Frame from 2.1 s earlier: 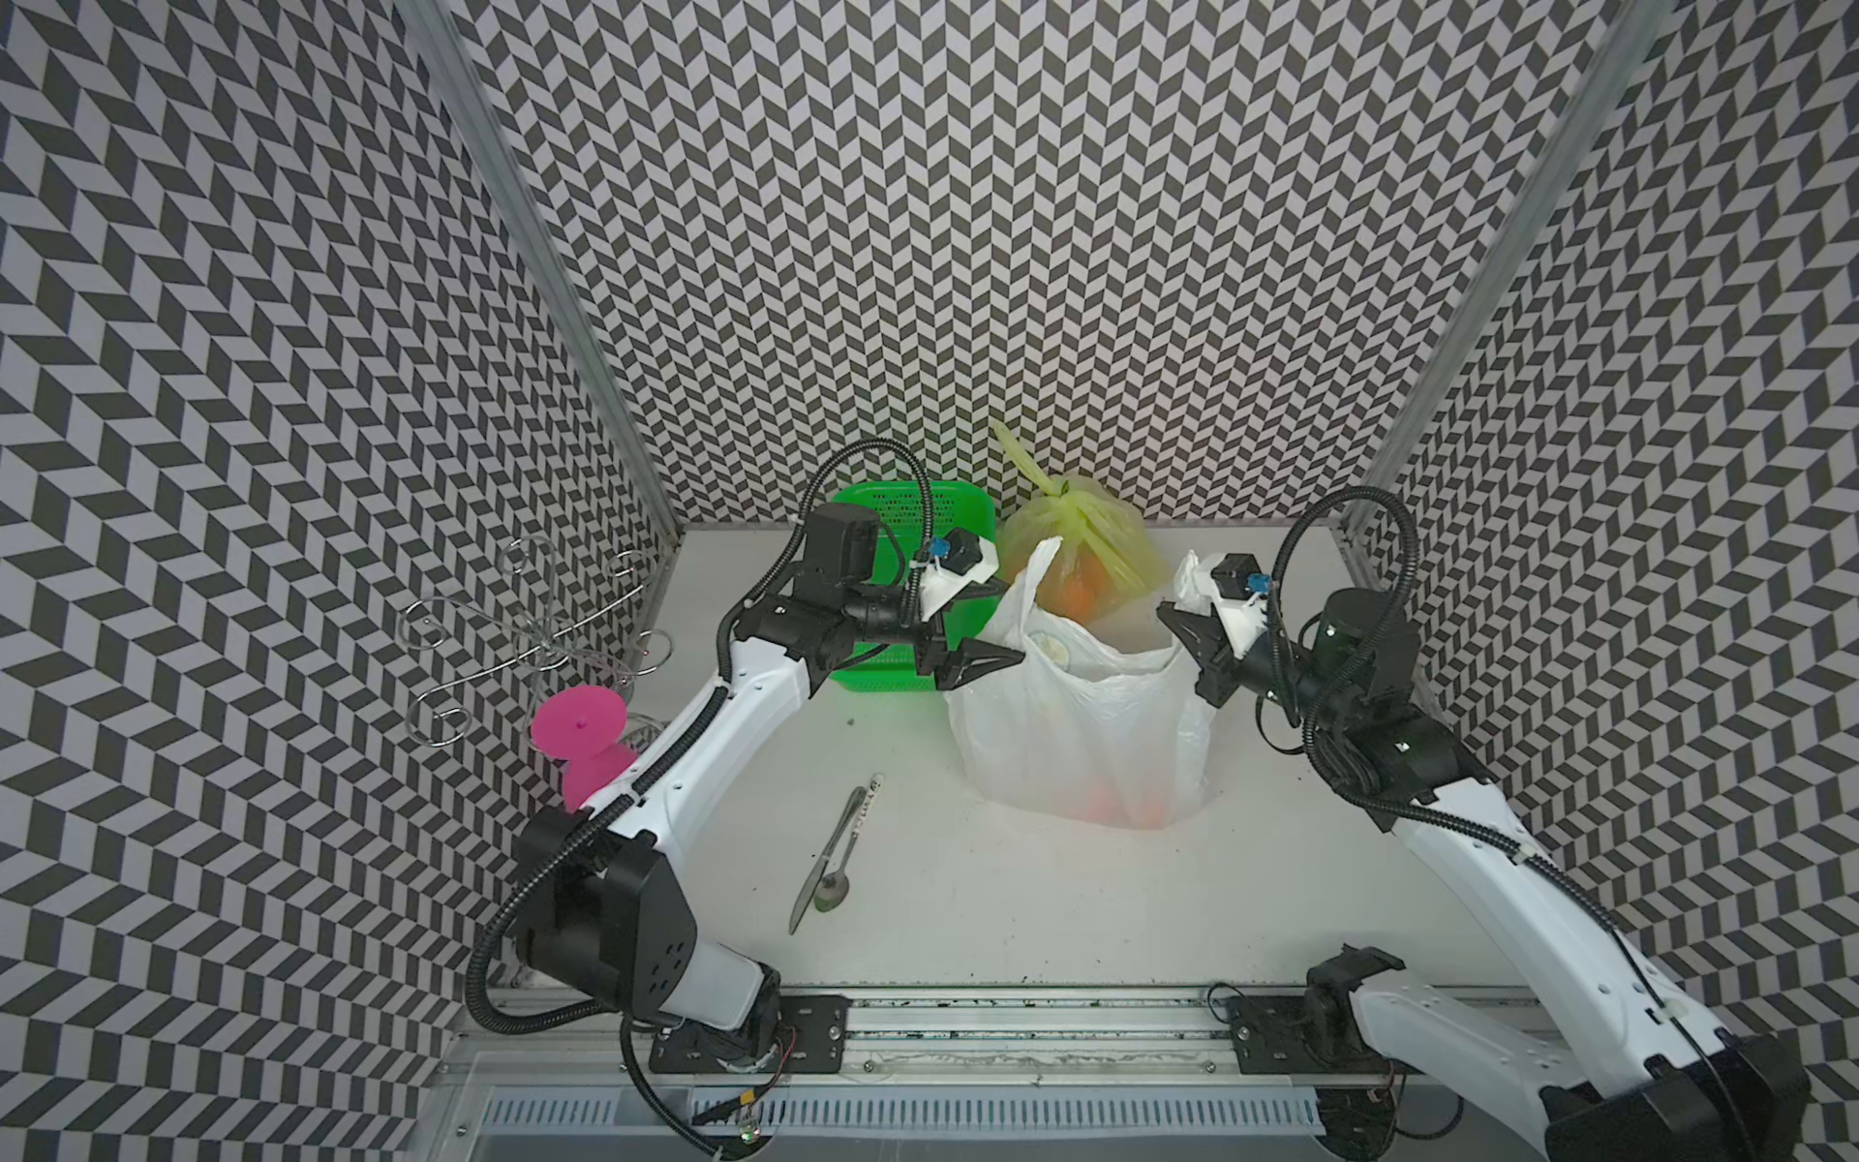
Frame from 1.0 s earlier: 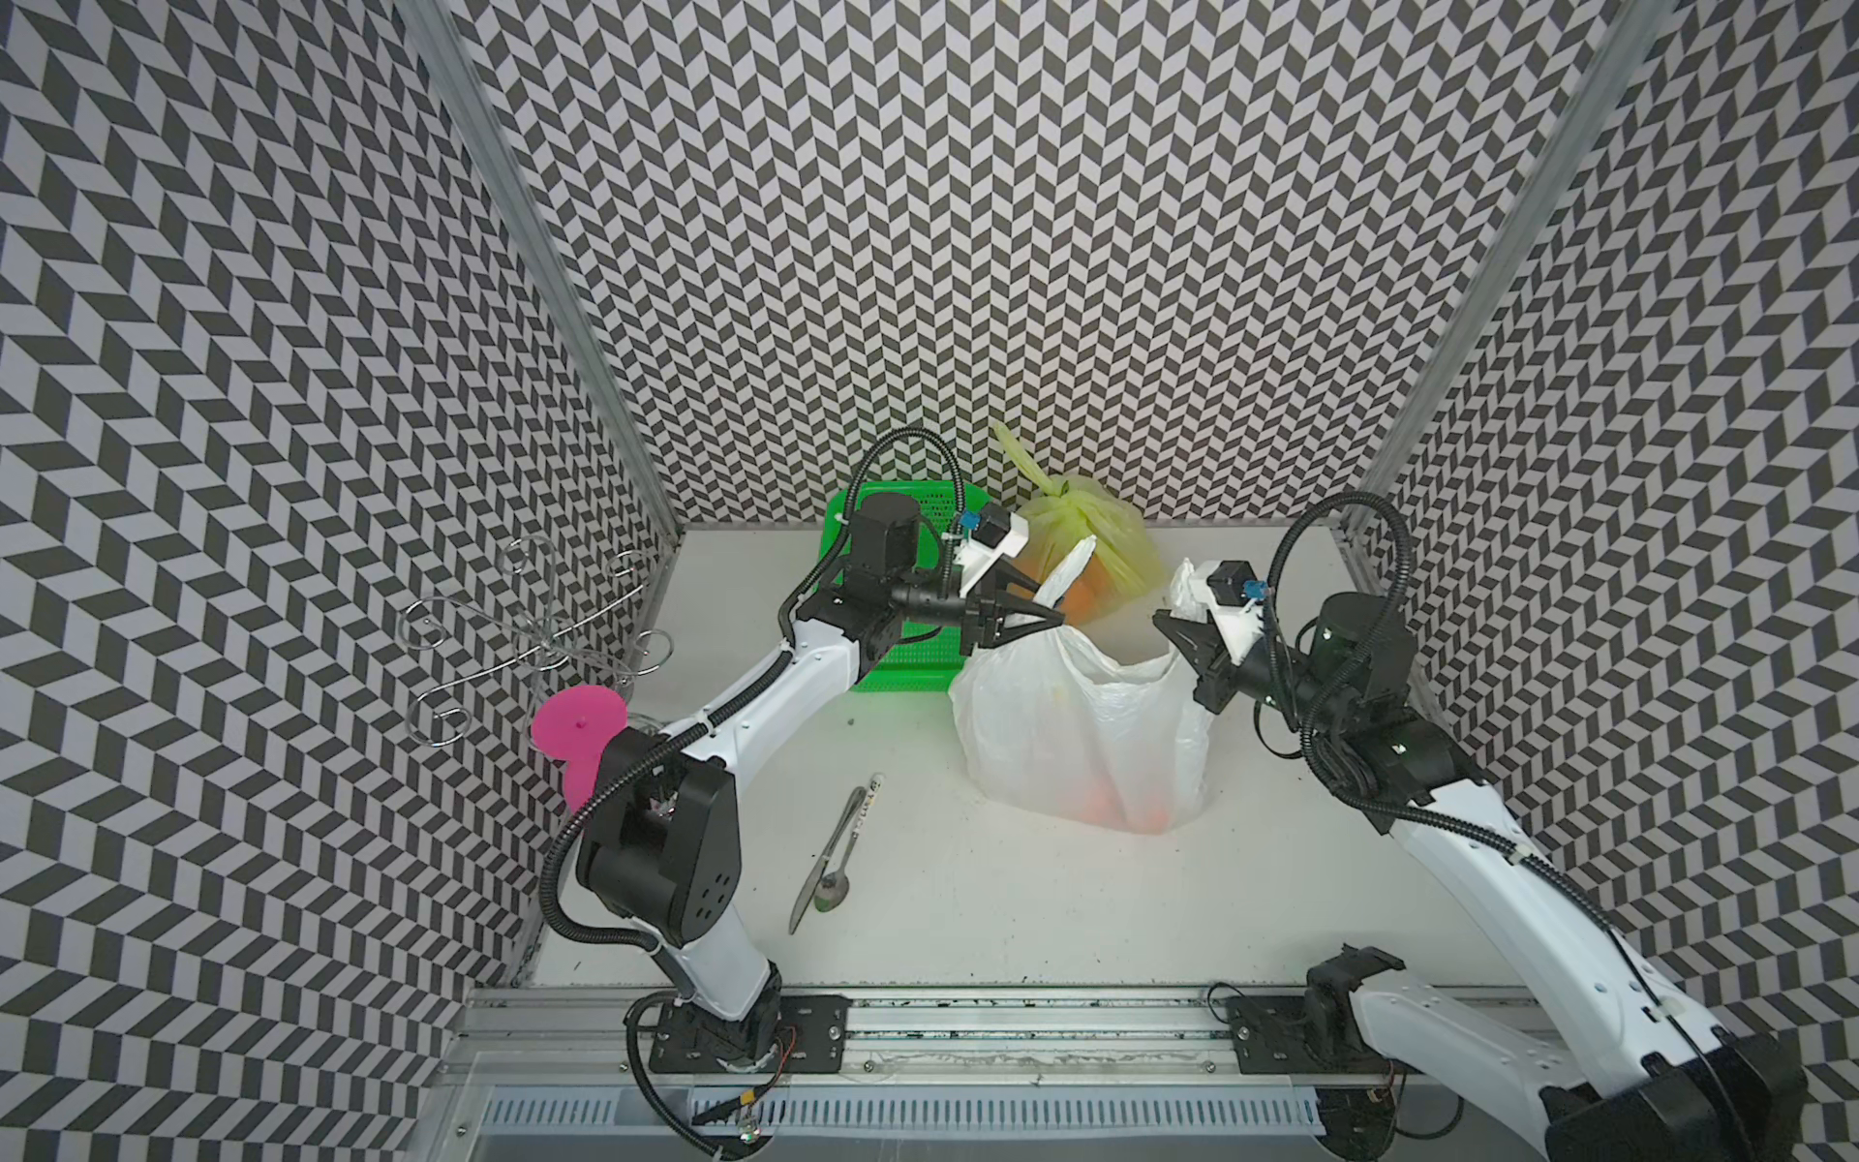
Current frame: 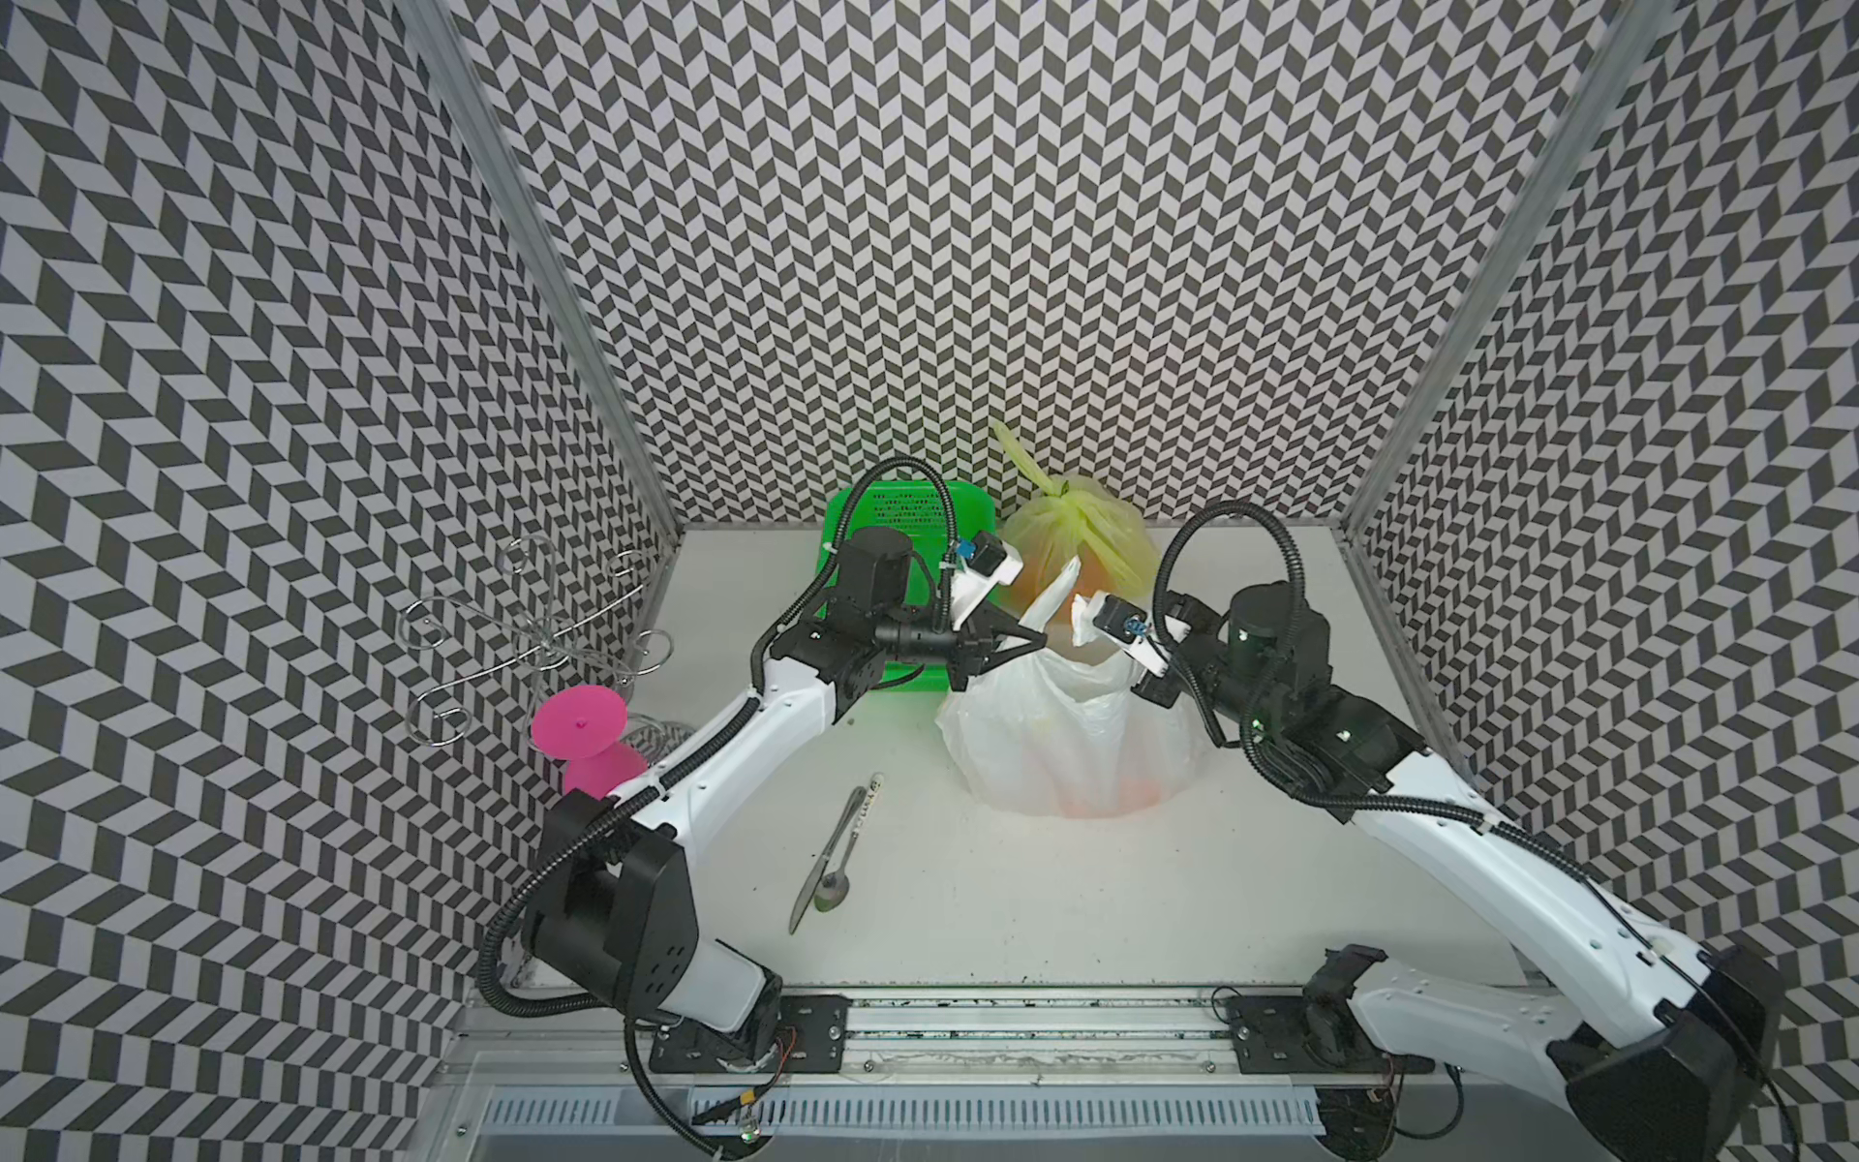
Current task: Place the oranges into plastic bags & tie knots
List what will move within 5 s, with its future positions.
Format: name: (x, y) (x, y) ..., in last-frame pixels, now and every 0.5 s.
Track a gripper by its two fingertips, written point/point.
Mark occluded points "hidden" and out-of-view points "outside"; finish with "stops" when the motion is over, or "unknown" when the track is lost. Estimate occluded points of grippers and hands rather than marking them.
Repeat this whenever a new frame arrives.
robot's left gripper: (1044, 640)/(1045, 641) (1045, 647)/(1045, 648) (1045, 646)/(1045, 648) (1044, 646)/(1045, 647) (1044, 645)/(1044, 647) (1042, 647)/(1043, 648) (1047, 652)/(1047, 653) (1047, 650)/(1048, 652) (1045, 652)/(1046, 654) (1045, 660)/(1047, 668) (1045, 662)/(1049, 688)
robot's right gripper: (1099, 614)/(1099, 614) (1077, 653)/(1091, 620) (1121, 669)/(1150, 587) (1162, 663)/(1186, 580) (1183, 684)/(1193, 599) (1172, 653)/(1171, 613) (1142, 644)/(1141, 638) (1114, 645)/(1114, 645) (1087, 655)/(1088, 655) (1077, 661)/(1077, 661) (1081, 671)/(1081, 671)

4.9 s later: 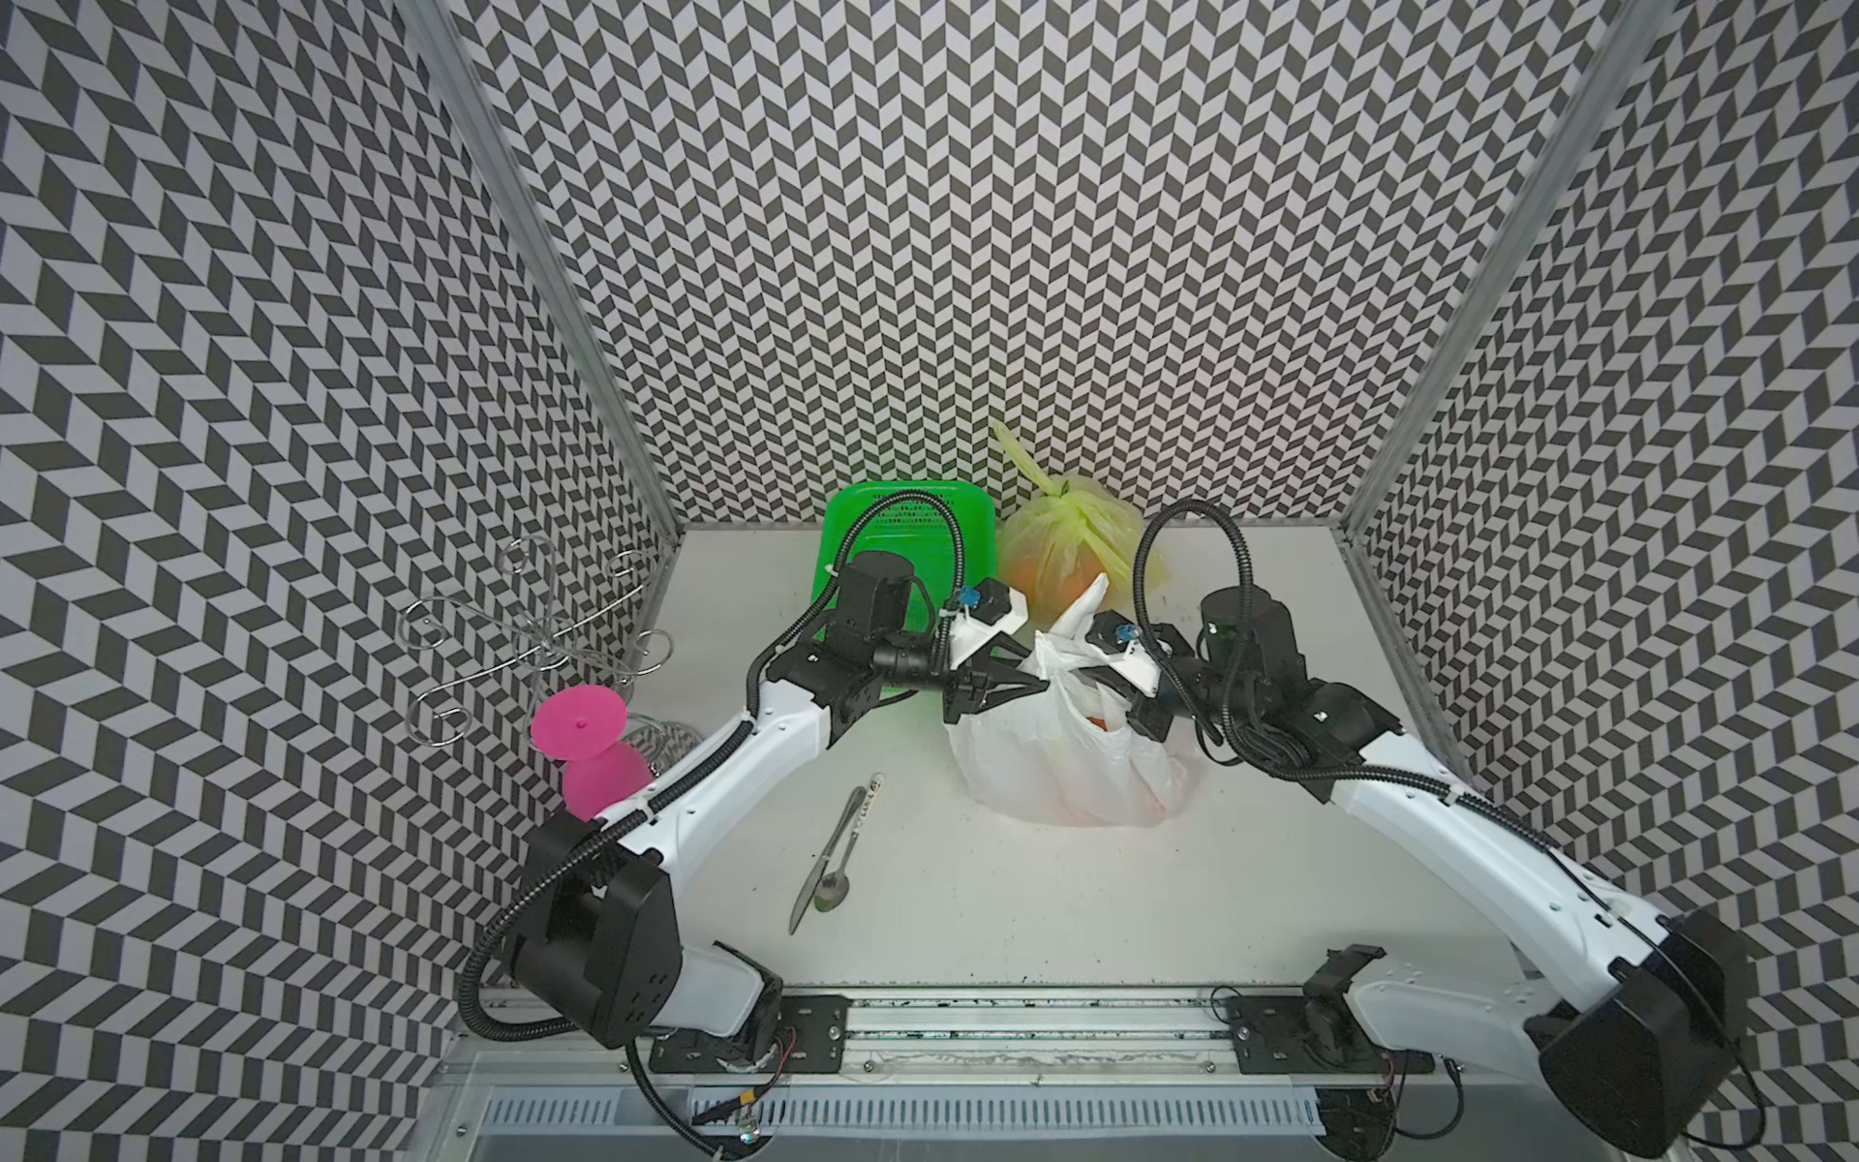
robot's left gripper: (1044, 663)/(1048, 686) (1047, 631)/(1058, 695) (1081, 626)/(1086, 682) (1081, 636)/(1083, 690) (1102, 636)/(1105, 686) (1102, 637)/(1107, 673) (1107, 644)/(1109, 651) (1099, 663)/(1100, 665) (1080, 666)/(1080, 668) stops
robot's right gripper: (1080, 670)/(1080, 669) (1085, 669)/(1085, 668) (1095, 666)/(1095, 666) (1103, 667)/(1104, 666) (1106, 668)/(1106, 668) (1107, 675)/(1108, 674) (1110, 672)/(1110, 672) (1132, 640)/(1144, 627) (1128, 660)/(1161, 598) (1097, 658)/(1103, 609) (1108, 660)/(1108, 660)

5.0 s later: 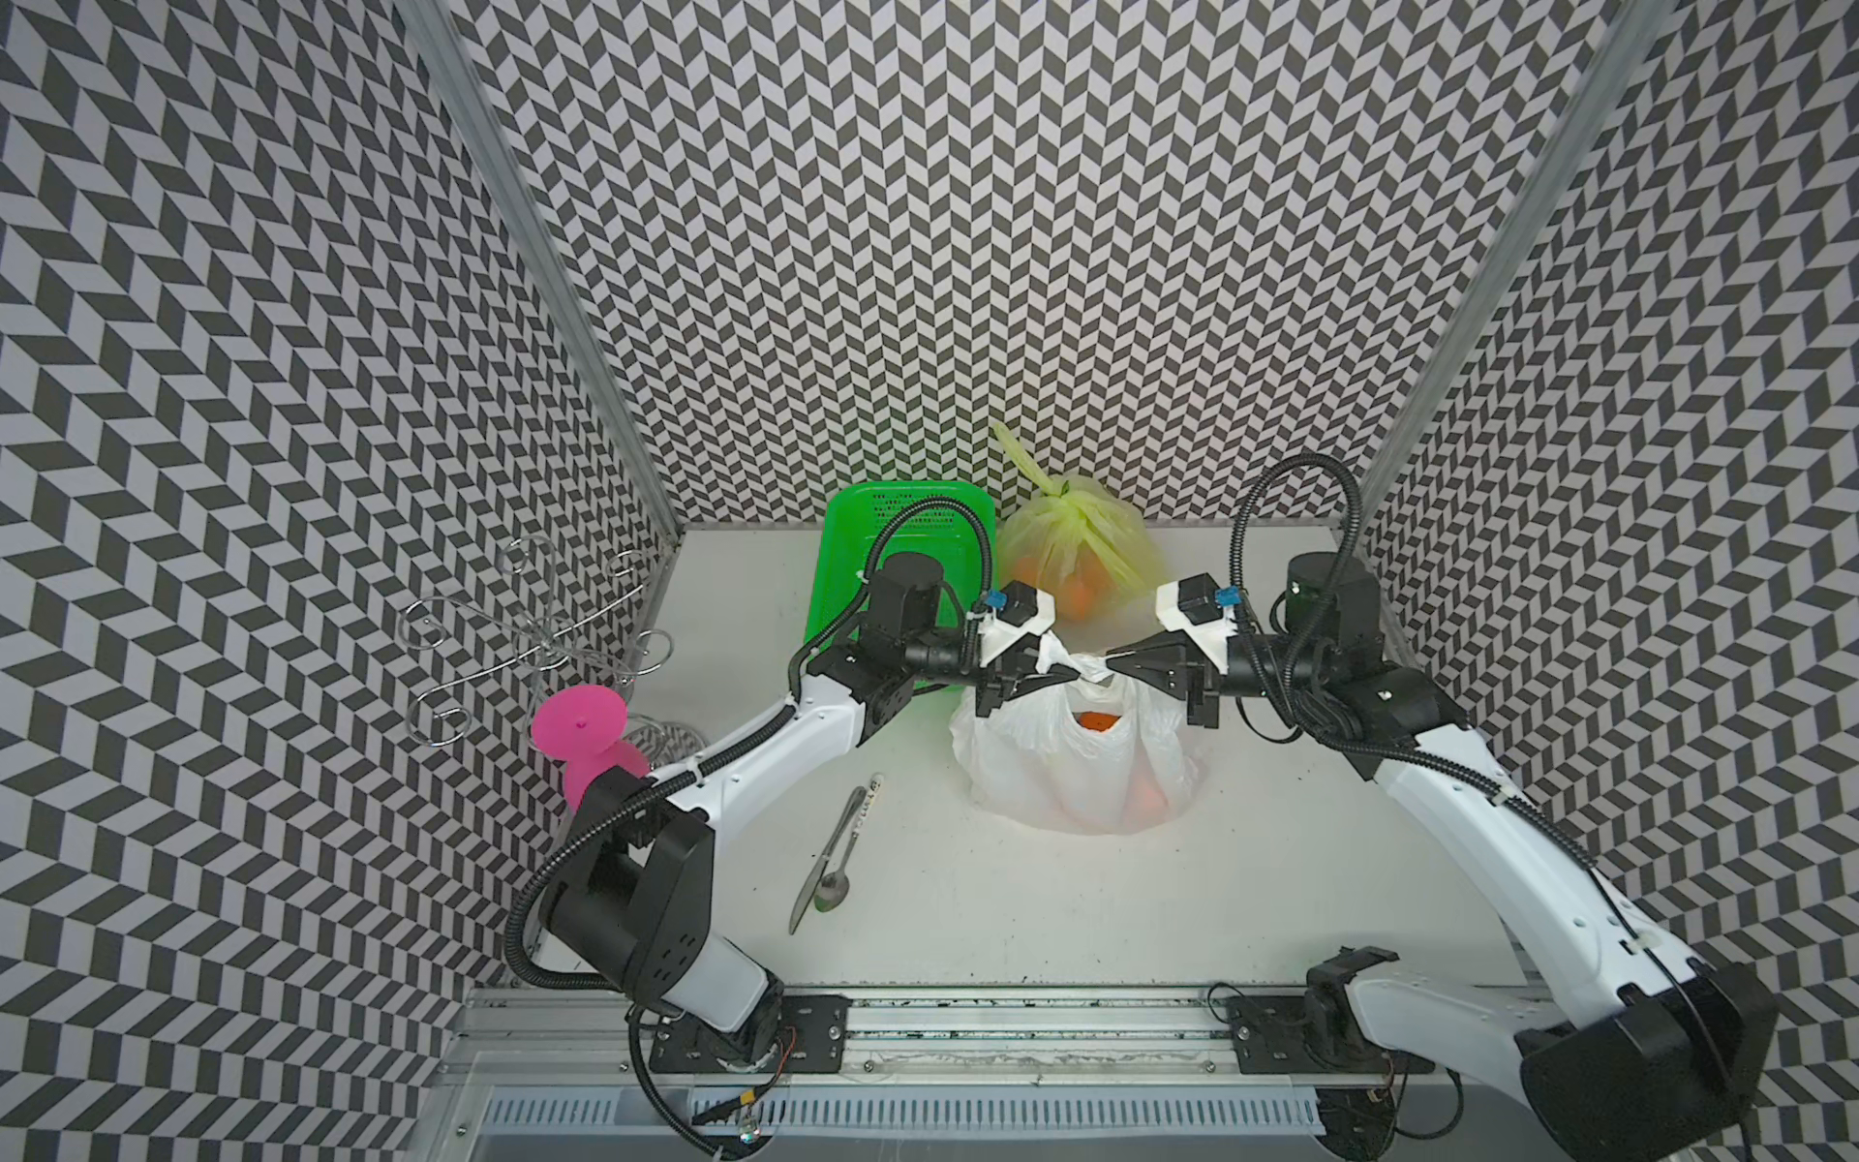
robot's left gripper: (1076, 662)/(1077, 673) (1074, 653)/(1079, 687) (1063, 624)/(1073, 703) (1090, 599)/(1116, 688) (1114, 619)/(1143, 704) (1121, 613)/(1157, 690) (1081, 607)/(1116, 659) (1077, 616)/(1104, 660) (1083, 605)/(1112, 673) (1097, 613)/(1128, 685) (1111, 591)/(1147, 667)
robot's right gripper: (1108, 660)/(1108, 660) (1111, 648)/(1111, 648) (1110, 634)/(1110, 633) (1109, 632)/(1109, 631) (1107, 632)/(1107, 632) (1107, 631)/(1107, 631) (1115, 618)/(1115, 618) (1116, 614)/(1117, 614) (1112, 616)/(1112, 616) stops

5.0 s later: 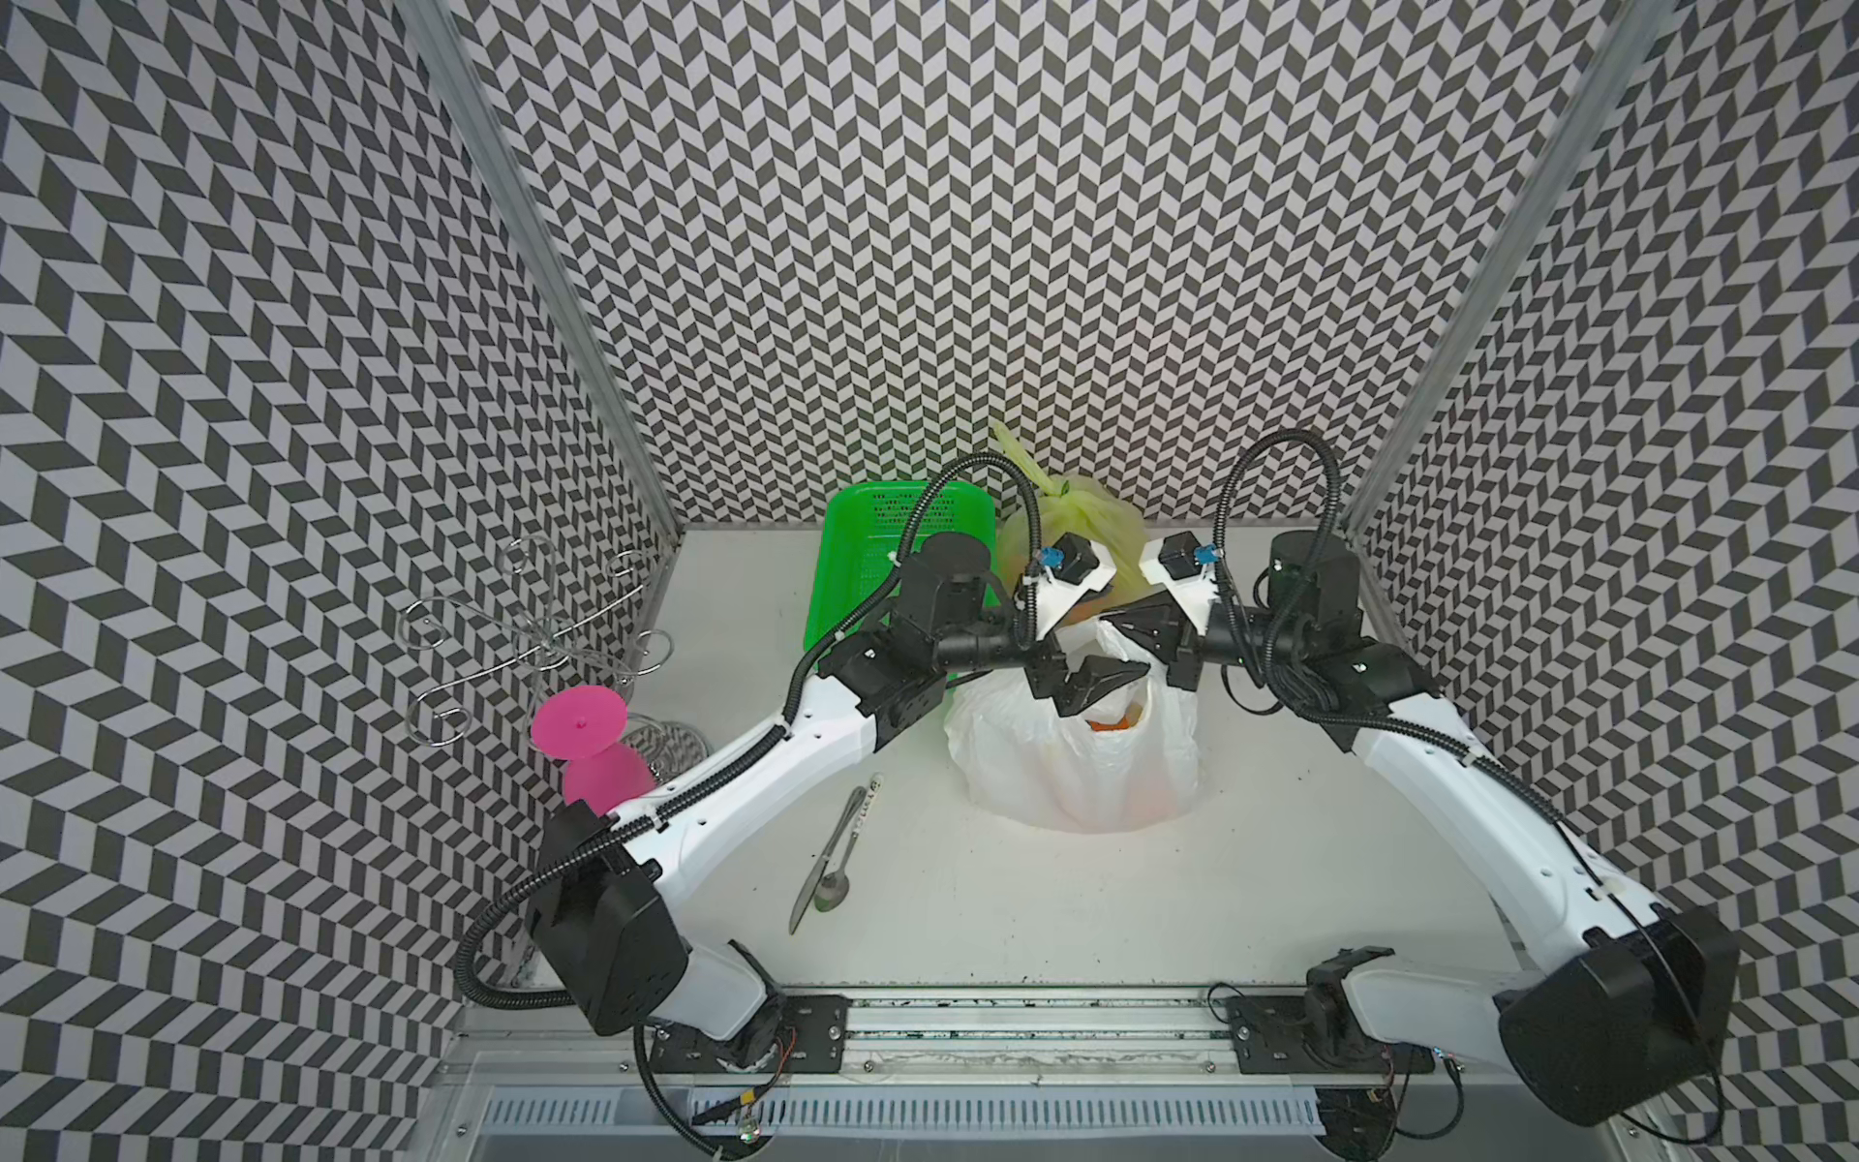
robot's left gripper: (1111, 591)/(1147, 667) (1111, 587)/(1152, 661) (1071, 569)/(1115, 621) (1073, 578)/(1107, 622) (1080, 594)/(1102, 626) (1099, 611)/(1107, 627) (1097, 614)/(1103, 627) (1102, 634)/(1107, 654) (1108, 631)/(1112, 653) stops
robot's right gripper: (1101, 619)/(1101, 619) (1098, 620)/(1098, 620) (1106, 606)/(1106, 606) (1108, 604)/(1108, 603) (1109, 617)/(1109, 617) (1109, 620)/(1109, 619) (1115, 657)/(1115, 657) (1115, 657)/(1116, 657) (1117, 670)/(1117, 670) (1121, 673)/(1121, 673) (1140, 682)/(1152, 637)

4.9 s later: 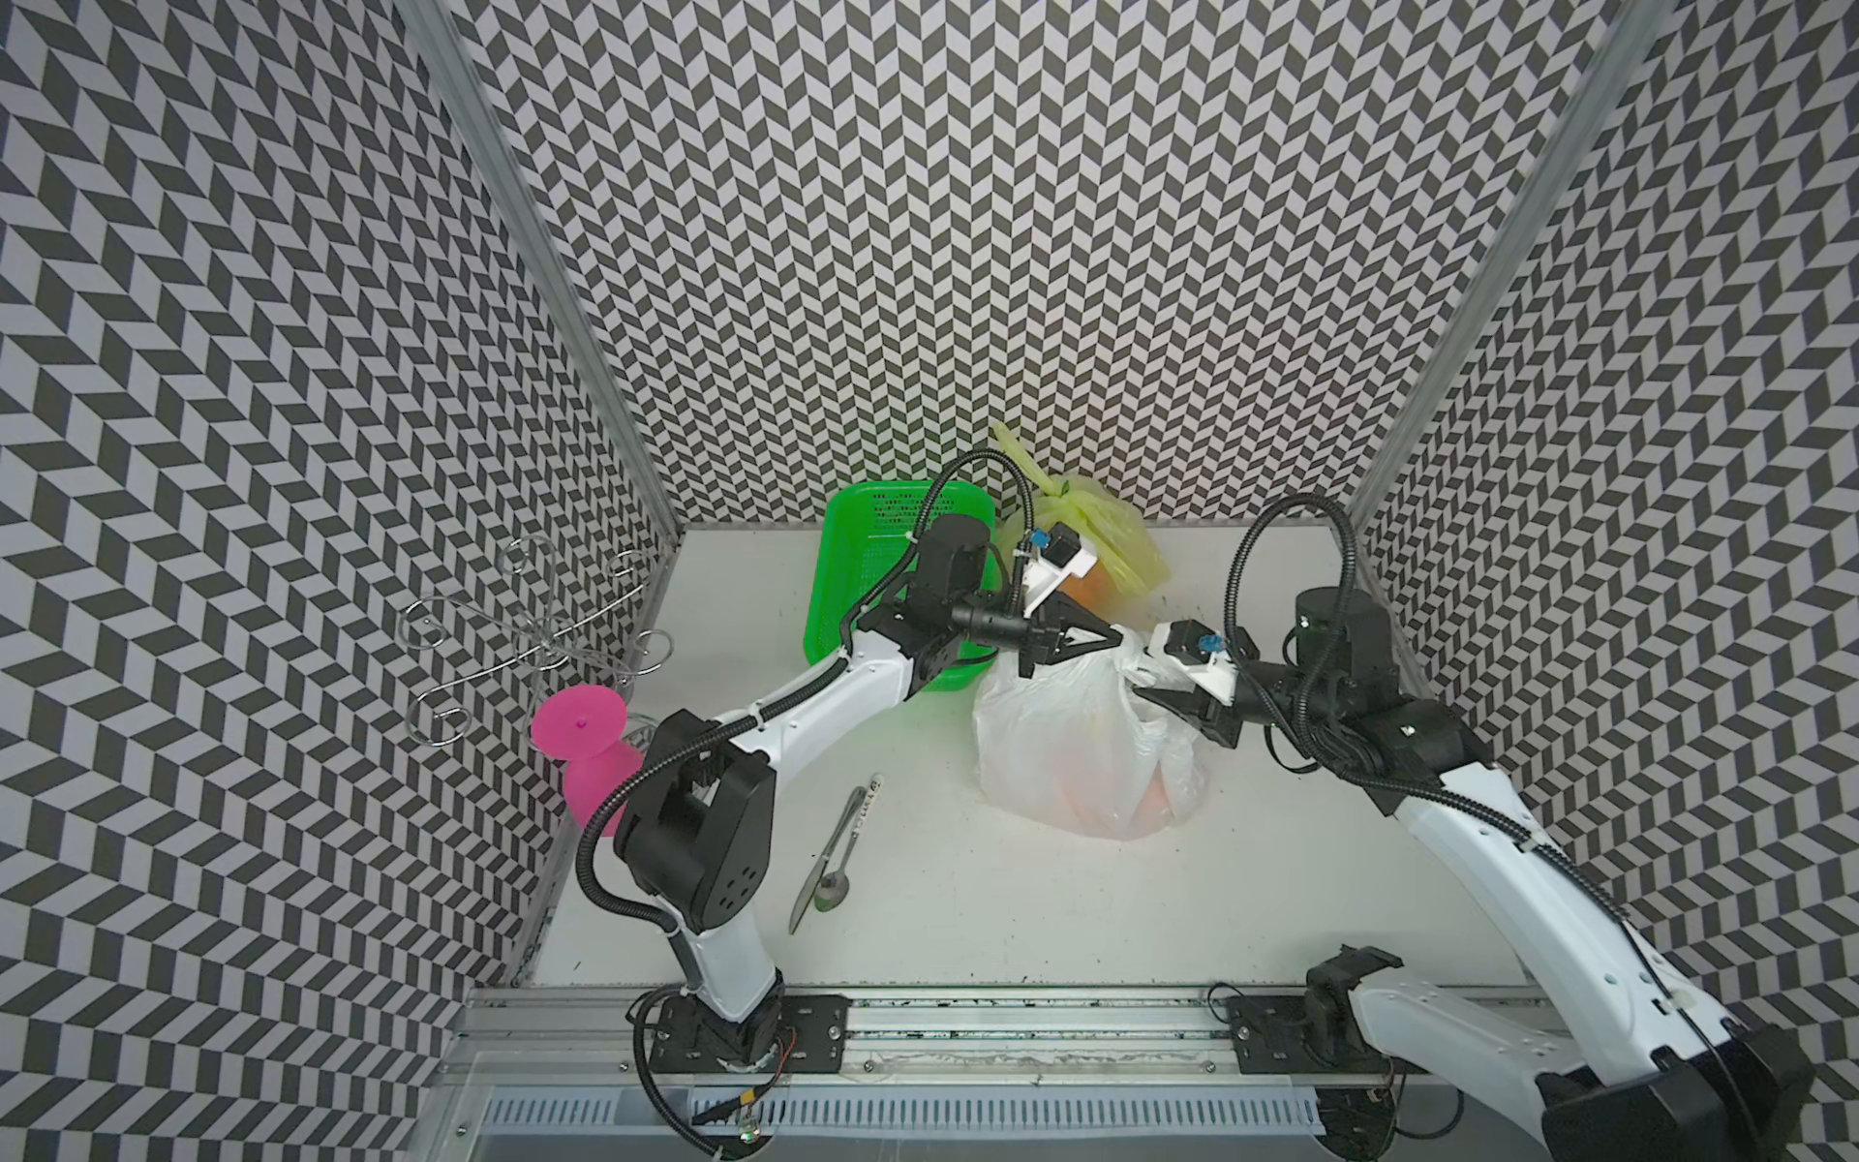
white plastic bag: (1089, 738) (1086, 735) (1089, 737) (1089, 736) (1086, 733) (1083, 742) (1083, 766) stops
robot's left gripper: (1121, 638)/(1121, 639) (1116, 646)/(1116, 647) (1116, 647)/(1116, 649) (1112, 637)/(1115, 658) (1048, 634)/(1055, 691) (1112, 744)/(1106, 788) (1030, 669)/(1026, 743) (1069, 668)/(1069, 717) (1075, 686)/(1075, 695) (1068, 672)/(1068, 674) (1062, 666)/(1062, 667)
robot's right gripper: (1135, 688)/(1145, 654) (1117, 687)/(1127, 626) (1116, 672)/(1121, 644) (1119, 650)/(1120, 650) (1100, 630)/(1100, 630) (1087, 631)/(1087, 631) (1084, 673)/(1084, 673) (1081, 683)/(1081, 682) (1078, 683)/(1078, 683) (1108, 668)/(1127, 598) (1112, 738)/(1120, 671)

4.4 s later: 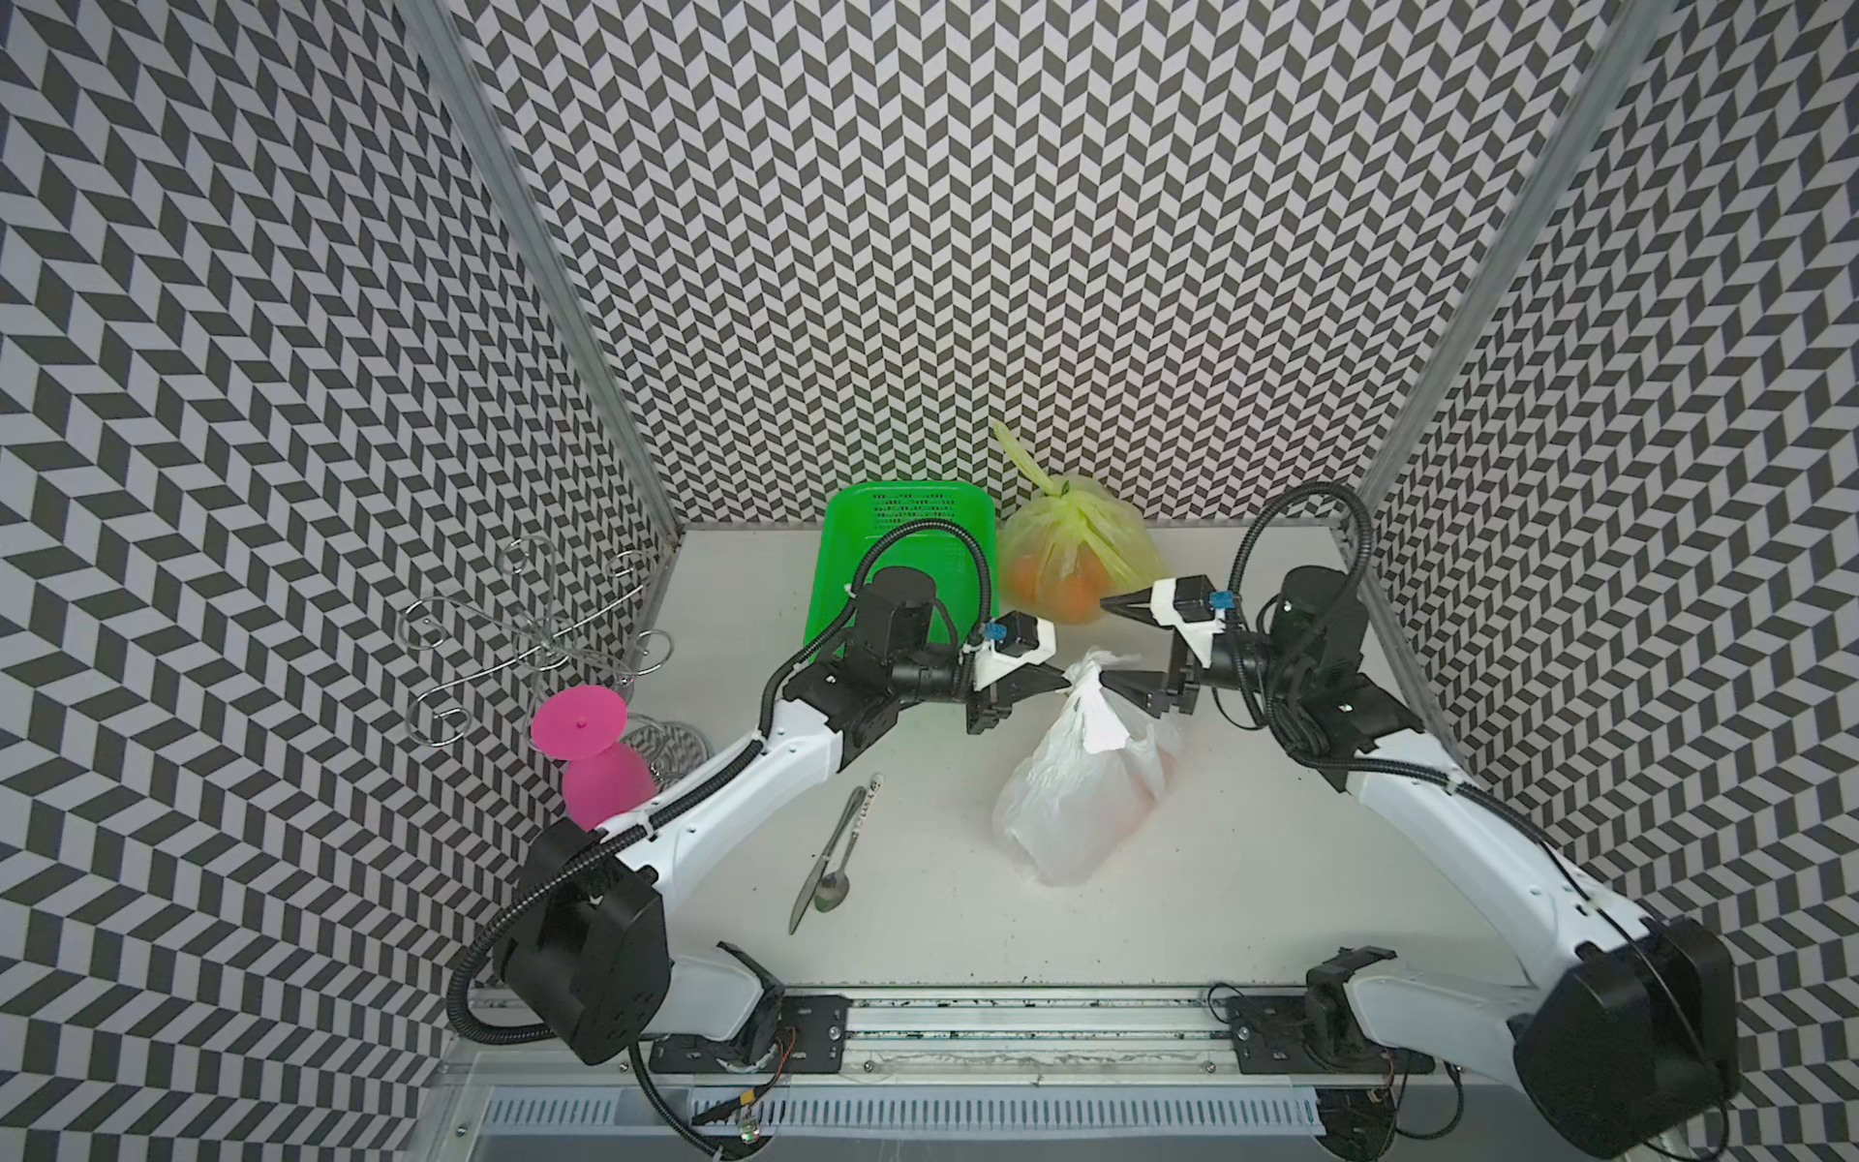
white plastic bag: (1086, 781) (1085, 779) (1084, 776) (1083, 773) (1083, 773) (1083, 773) (1077, 775) (1071, 769) (1077, 700) stops
pink plastic goblet: (595, 761) (595, 761) (595, 761) (595, 761) (595, 761) (595, 761) (595, 761) (595, 761) (592, 760) (572, 755) (630, 747)
chrome wire cup rack: (566, 674) (566, 674) (566, 674) (566, 674) (566, 674) (566, 674) (566, 674) (566, 674) (566, 674) (566, 674) (610, 657)
robot's left gripper: (1070, 679)/(1070, 681) (1061, 666)/(1061, 668) (1065, 666)/(1066, 668) (1066, 666)/(1066, 667) (1024, 644)/(1024, 646) (962, 711)/(962, 713) (951, 668)/(974, 724) (898, 630)/(939, 689) (843, 616)/(899, 668) (738, 686)/(806, 694) (772, 649)/(839, 664)
robot's right gripper: (1088, 672)/(1099, 608) (1123, 726)/(1133, 655) (1092, 730)/(1096, 691) (1097, 702)/(1098, 698) (1168, 697)/(1168, 696) (1232, 752)/(1233, 752) (1175, 713)/(1214, 651) (1089, 803)/(1102, 734) (1102, 675)/(1144, 610) (1225, 669)/(1300, 659) (1219, 663)/(1291, 662)

